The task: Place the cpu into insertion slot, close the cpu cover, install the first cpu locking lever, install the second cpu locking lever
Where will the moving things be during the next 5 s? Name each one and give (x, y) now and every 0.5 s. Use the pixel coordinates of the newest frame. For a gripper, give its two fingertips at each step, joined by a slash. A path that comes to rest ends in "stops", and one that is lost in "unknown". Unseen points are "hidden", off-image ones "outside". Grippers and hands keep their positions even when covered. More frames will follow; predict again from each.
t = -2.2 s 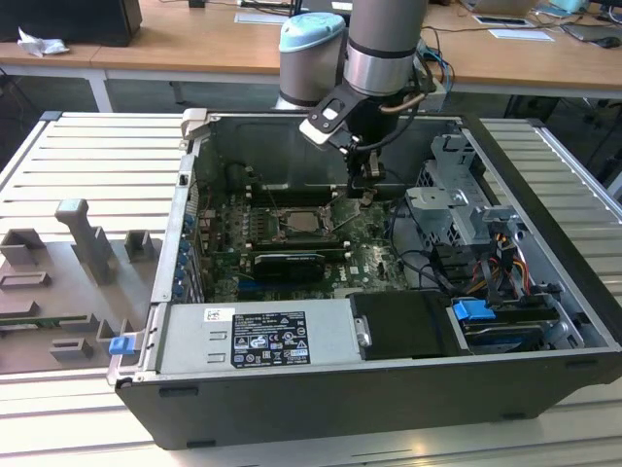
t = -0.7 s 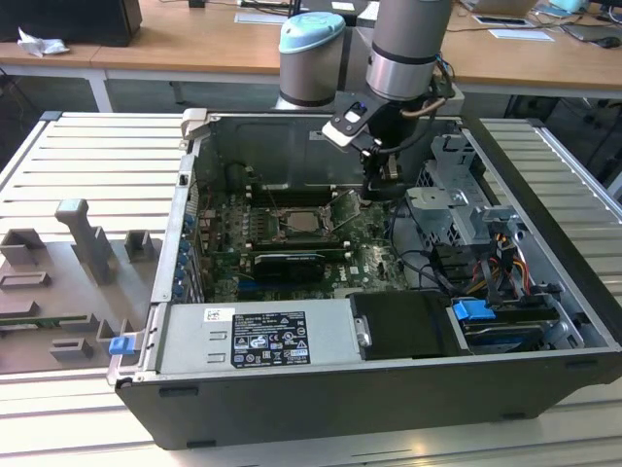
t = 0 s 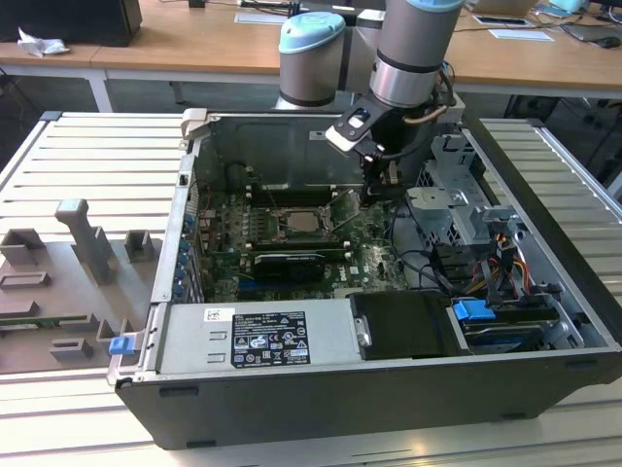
metal CPU socket cover: (341, 210) (339, 209) (335, 208) (328, 207) (312, 216) (304, 222) stops
gripper: (369, 205)/(369, 205) (365, 205)/(365, 205) (355, 205)/(355, 205) (341, 206)/(341, 206) (332, 207)/(332, 207) (312, 211)/(312, 211) (311, 211)/(311, 211) (310, 211)/(310, 211) (310, 210)/(310, 210) (311, 208)/(311, 207) (313, 189)/(313, 189)

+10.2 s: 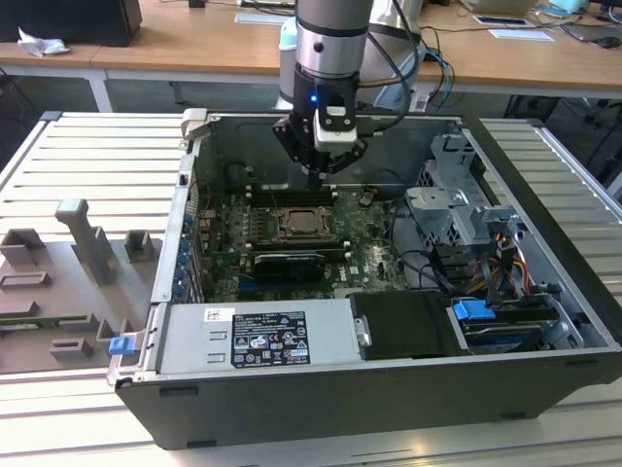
gripper: (315, 193)/(315, 192) (315, 193)/(315, 192) (315, 193)/(315, 193) (316, 193)/(316, 192) (316, 191)/(316, 191) (316, 188)/(315, 188) (312, 188)/(311, 188) (309, 188)/(308, 188) (304, 189)/(304, 189) (293, 189)/(292, 189) (278, 191)/(277, 191)

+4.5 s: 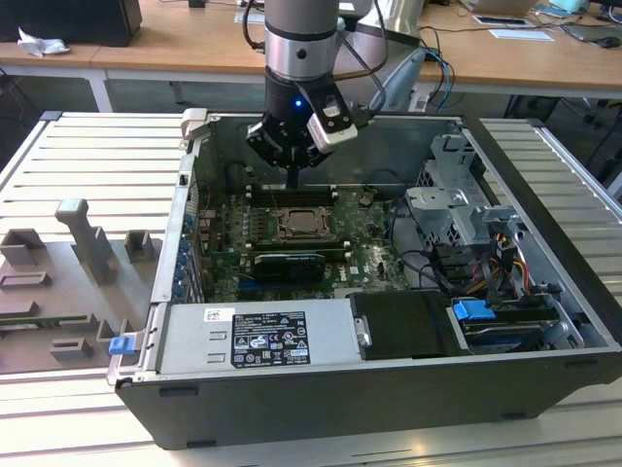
thin metal CPU locking lever: (272, 197) (272, 197) (272, 197) (272, 197) (272, 197) (272, 197) (277, 196) (285, 197) (296, 199) stops
gripper: (293, 189)/(292, 189) (278, 191)/(277, 191) (268, 192)/(268, 192) (259, 194)/(259, 194) (258, 189)/(258, 189) (260, 188)/(260, 188) (269, 188)/(269, 188) (282, 188)/(282, 188) (290, 189)/(290, 189) stops

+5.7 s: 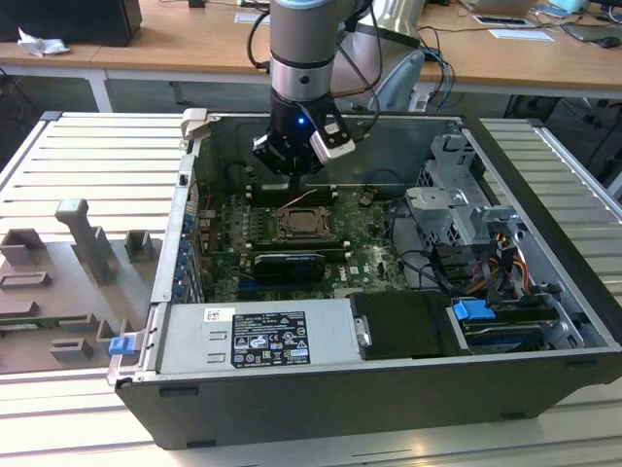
gripper: (294, 194)/(294, 194) (296, 194)/(296, 195) (300, 195)/(299, 196) (302, 198)/(302, 198) (306, 200)/(306, 200) (308, 201)/(307, 201) (309, 202)/(308, 202) (310, 204)/(310, 204) (311, 207)/(310, 207) stops

